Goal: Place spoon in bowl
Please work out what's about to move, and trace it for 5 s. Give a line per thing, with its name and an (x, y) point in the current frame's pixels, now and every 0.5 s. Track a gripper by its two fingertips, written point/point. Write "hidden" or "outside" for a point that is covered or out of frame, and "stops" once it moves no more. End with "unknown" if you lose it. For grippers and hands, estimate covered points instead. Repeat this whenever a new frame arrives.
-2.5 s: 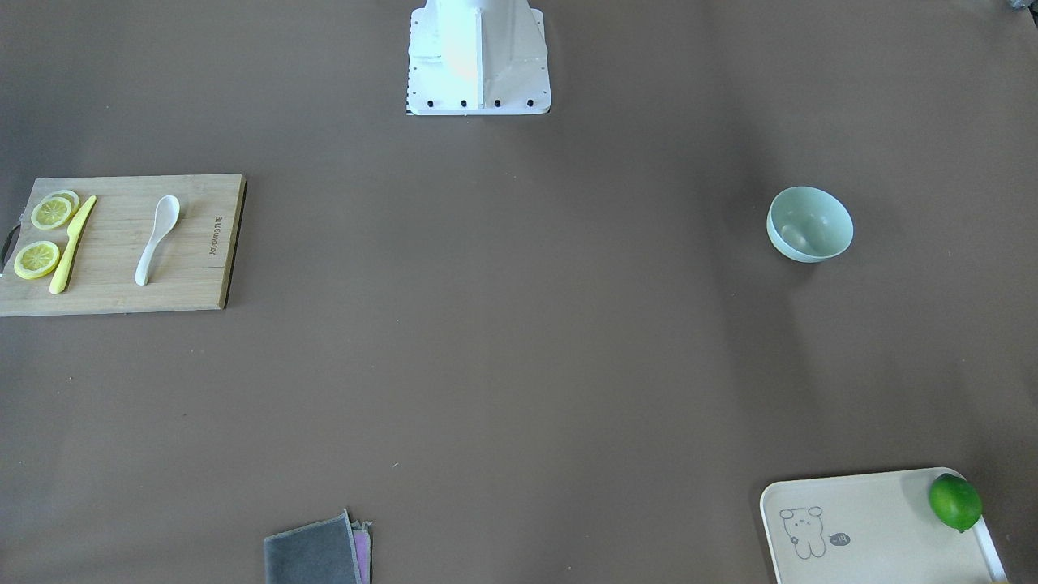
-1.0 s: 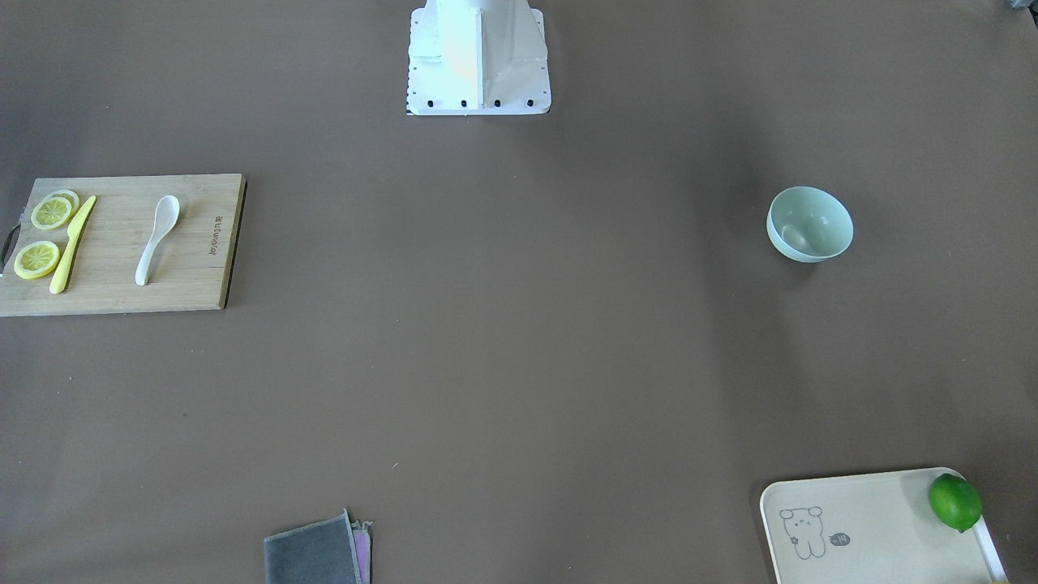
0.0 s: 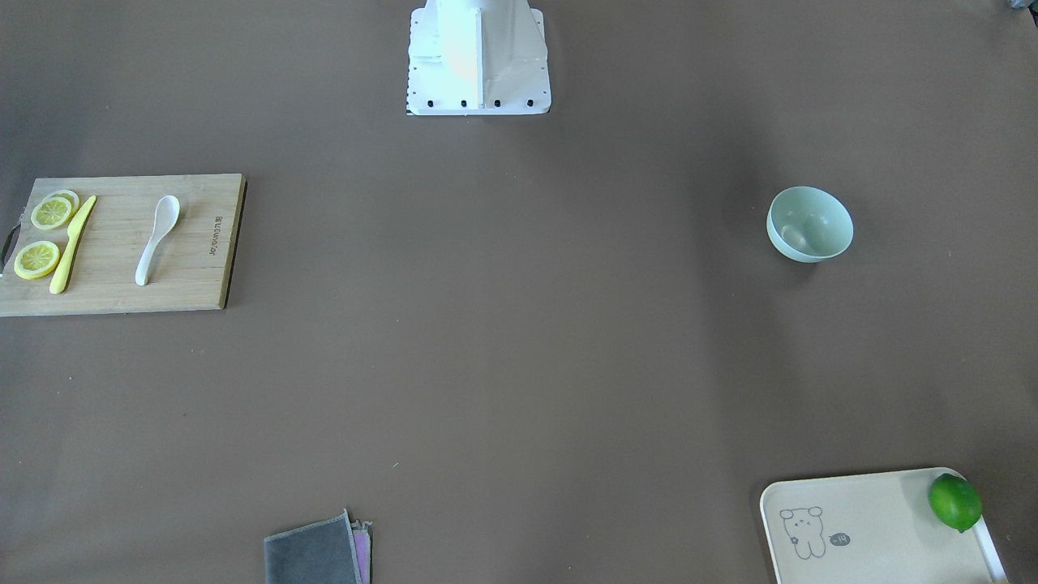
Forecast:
light green bowl: (809, 224) (809, 224) (809, 224) (809, 224) (809, 224) (808, 224) (788, 226) (769, 229) (720, 229) (616, 226) (513, 223)
robot's left gripper: outside outside outside/(997, 231) (955, 255)/(900, 245) (897, 246)/(849, 232) (874, 243)/(832, 230) (859, 242)/(835, 235) (840, 238)/(838, 238) (738, 240)/(736, 239) (577, 226)/(575, 226) (520, 228)/(518, 227)
robot's right gripper: outside outside outside outside outside outside outside outside (32, 246)/outside (116, 255)/(60, 261) (148, 251)/(97, 251)

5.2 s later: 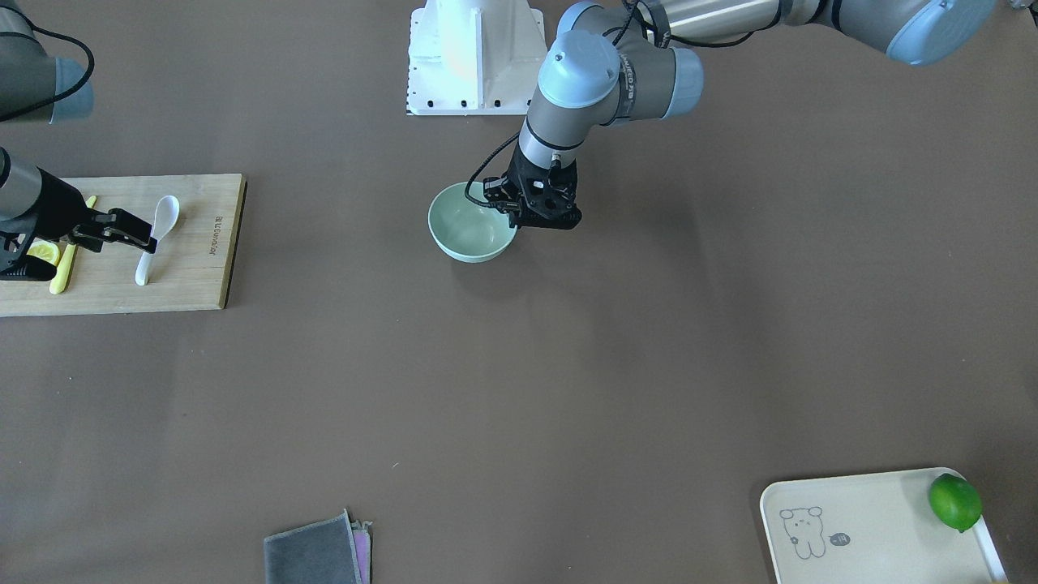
white spoon: (157, 237) (157, 237) (157, 237) (157, 237) (195, 238) (280, 240) (364, 242) (431, 243) (472, 243) stops
robot's left gripper: (516, 227)/(514, 227) (514, 225)/(512, 225) (514, 227)/(512, 227) (516, 228)/(512, 228) (535, 230)/(491, 226) (576, 213)/(523, 207) (697, 203)/(644, 194) (762, 215)/(709, 203) (766, 216)/(713, 205) (790, 218)/(736, 206) (906, 209)/(849, 192)
robot's right gripper: (153, 248)/(104, 247) (163, 246)/(114, 244) (173, 248)/(128, 246) (172, 249)/(139, 247) (162, 248)/(153, 248) (212, 263)/(202, 263) (350, 269)/(340, 268) (441, 247)/(431, 245) (446, 252)/(418, 246) (348, 250)/(294, 240) (128, 258)/(64, 255)

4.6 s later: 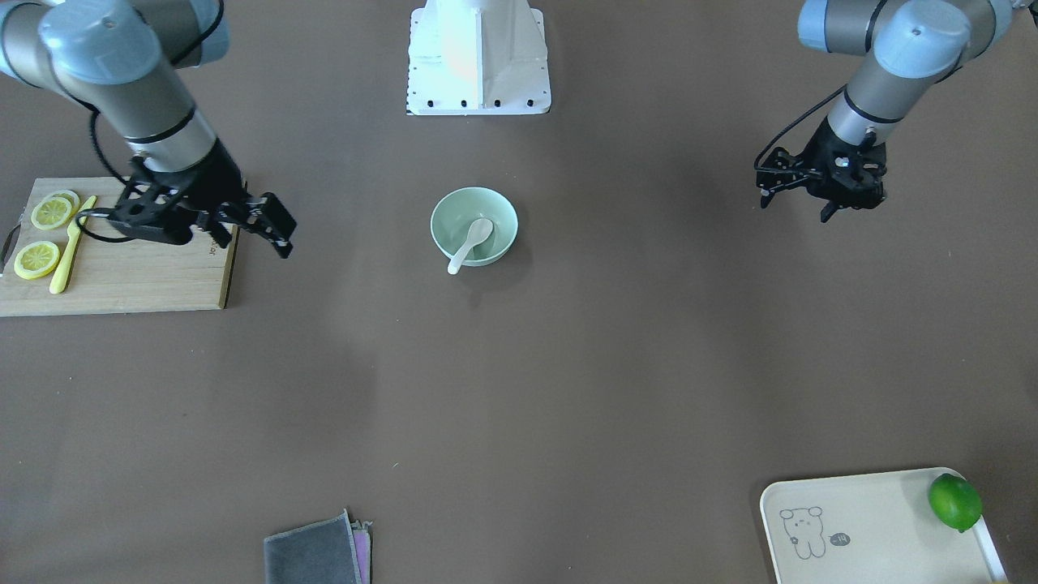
robot's left gripper: (819, 219)/(763, 206) (944, 200)/(887, 182) (998, 185)/(942, 168) outside/(994, 180) outside/(1006, 179) outside/(1006, 182) outside/(1004, 185) outside/(1003, 185) outside/(1005, 195) outside/(1006, 195) outside/(1023, 185)
robot's right gripper: (290, 255)/(234, 245) (56, 255)/outside outside outside outside outside outside outside outside outside outside

